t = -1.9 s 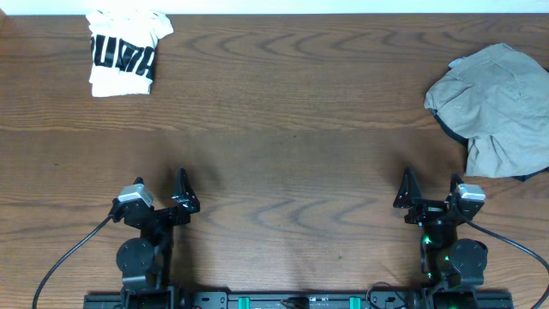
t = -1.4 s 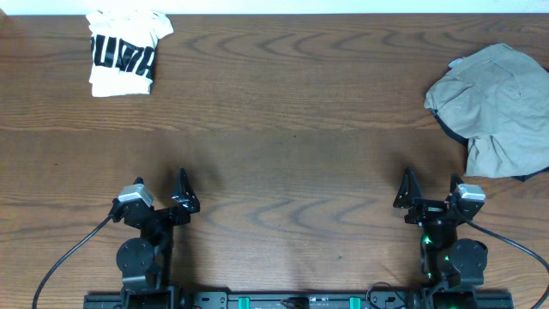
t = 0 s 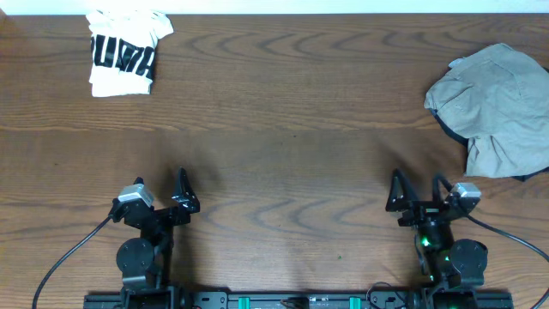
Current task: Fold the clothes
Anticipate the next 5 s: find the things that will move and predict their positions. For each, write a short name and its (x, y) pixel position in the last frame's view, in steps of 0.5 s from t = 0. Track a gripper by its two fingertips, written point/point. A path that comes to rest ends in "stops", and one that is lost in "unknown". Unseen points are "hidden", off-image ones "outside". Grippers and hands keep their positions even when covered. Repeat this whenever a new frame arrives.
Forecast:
grey-green trousers: (497, 107) (497, 107) (497, 107) (497, 107) (497, 107) (497, 107) (495, 106) (481, 104) (428, 110) (351, 127) (325, 136)
robot's right gripper: (396, 171)/(432, 172) (382, 184)/(420, 161) (408, 96)/(459, 94) (421, 79)/(471, 73) (427, 98)/(468, 86) (434, 109)/(464, 97) (449, 104)/(450, 104) (447, 72)/(447, 72) (361, 65)/(361, 65) (279, 95)/(279, 95) (235, 127)/(246, 120)

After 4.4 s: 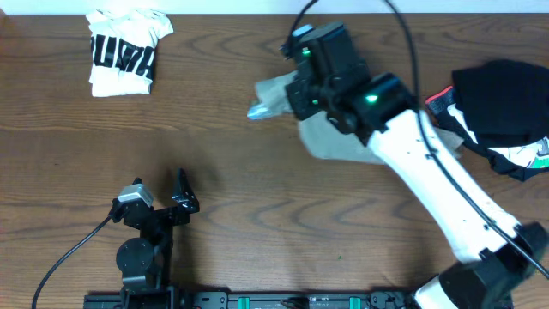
grey-green trousers: (358, 124) (328, 135) (318, 138) (317, 138) (317, 138) (317, 138) (317, 138) (317, 138) (317, 138) (317, 138) (298, 141)
robot's left gripper: (142, 180)/(182, 171) (142, 180)/(182, 171) (142, 180)/(182, 171) (142, 180)/(182, 171) (184, 179)/(209, 177) (202, 189)/(222, 182) (220, 184)/(250, 168) (231, 181)/(251, 150) (239, 171)/(255, 138) (246, 163)/(249, 155) (224, 153)/(224, 152)
robot's right gripper: (292, 87)/(292, 87) (241, 126)/(246, 123) (262, 127)/(285, 115) (373, 133)/(425, 132) (409, 129)/(460, 143) (413, 128)/(464, 144) (412, 128)/(463, 144) (413, 131)/(464, 147) (412, 131)/(462, 147) (405, 149)/(453, 163) (405, 148)/(453, 164)

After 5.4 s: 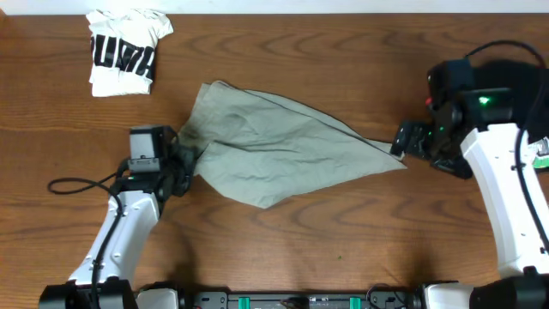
grey-green trousers: (271, 145) (266, 148) (266, 148) (266, 148) (266, 148) (265, 148) (265, 148) (275, 153) (279, 158) (269, 160) (267, 162)
robot's left gripper: (191, 160)/(191, 159) (184, 166)/(184, 165) (184, 167)/(184, 167) (183, 168)/(184, 167) (183, 168)/(184, 167) (183, 167)/(184, 167) (177, 155)/(177, 154) (173, 154)/(174, 154) (173, 161)/(174, 160) stops
robot's right gripper: (398, 152)/(444, 168) (373, 157)/(412, 171) (368, 160)/(404, 171) (369, 159)/(398, 170) (365, 158)/(394, 169) (378, 165)/(378, 165) (387, 145)/(387, 145) (405, 138)/(405, 138) (404, 133)/(406, 134) (386, 138)/(403, 144) (351, 176)/(369, 177)

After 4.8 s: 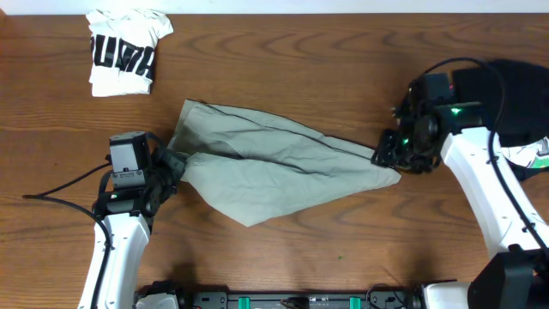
grey-green trousers: (267, 162) (267, 162) (267, 162) (267, 162) (267, 162) (267, 162) (267, 162) (266, 161) (265, 158) (273, 143) (272, 139)
robot's left gripper: (177, 161)/(178, 160) (177, 161)/(178, 160) (177, 161)/(178, 160) (177, 161)/(178, 160) (177, 161)/(178, 160) (177, 161)/(178, 160) (177, 161)/(178, 160) (177, 161)/(178, 160) (179, 161)/(179, 160) (170, 139)/(170, 138) (165, 146)/(165, 146)
robot's right gripper: (371, 162)/(387, 166) (330, 193)/(353, 193) (336, 186)/(363, 186) (332, 176)/(364, 177) (348, 176)/(348, 176) (349, 164)/(377, 168) (379, 163)/(407, 171) (375, 176)/(387, 179) (378, 169)/(378, 169) (378, 114)/(378, 114) (359, 121)/(378, 130)

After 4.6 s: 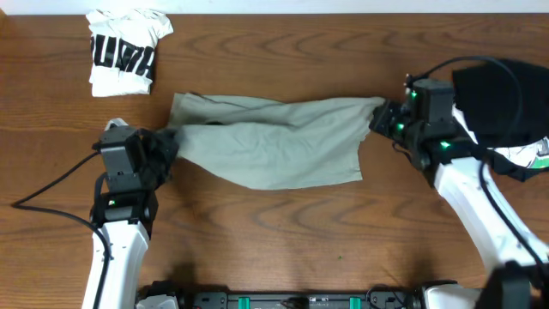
grey-green trousers: (274, 139) (272, 139) (269, 138) (266, 138) (266, 138) (266, 139) (268, 140) (274, 148) (278, 154) stops
robot's left gripper: (164, 136)/(164, 135) (166, 148)/(166, 147) (166, 151)/(167, 150) (166, 151)/(167, 151) (167, 154)/(167, 153) (167, 154)/(167, 153) (175, 156)/(176, 155) (175, 192)/(183, 181) (169, 223)/(194, 190) (187, 216)/(209, 184) (192, 216)/(212, 185)
robot's right gripper: (375, 109)/(375, 109) (359, 126)/(381, 137) (347, 161)/(372, 169) (344, 169)/(366, 177) (346, 172)/(363, 178) (352, 178)/(352, 178) (367, 184)/(367, 184) (396, 183)/(396, 183) (401, 186)/(401, 186) stops

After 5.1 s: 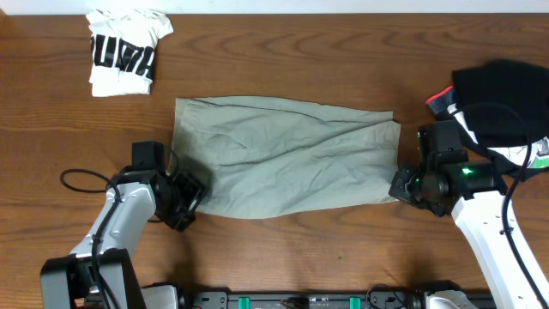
grey-green trousers: (280, 157) (283, 162) (280, 179) (281, 200) (273, 198) (265, 195) (258, 178) (255, 157) (257, 149) stops
robot's left gripper: (195, 216)/(210, 193) (199, 207)/(200, 207) (188, 209)/(189, 208) (171, 191)/(172, 190) (161, 189)/(161, 188) (156, 185)/(156, 185) (144, 151)/(145, 150) (155, 103)/(157, 101) (149, 122)/(174, 101) (145, 161)/(177, 135) (144, 187)/(175, 161)
robot's right gripper: (402, 190)/(402, 190) (406, 192)/(406, 192) (415, 190)/(415, 190) (432, 177)/(432, 177) (441, 167)/(441, 167) (448, 159)/(448, 159) (441, 132)/(441, 132) (410, 88)/(410, 88) (391, 87)/(429, 98) (380, 151)/(425, 161) (334, 201)/(374, 204)

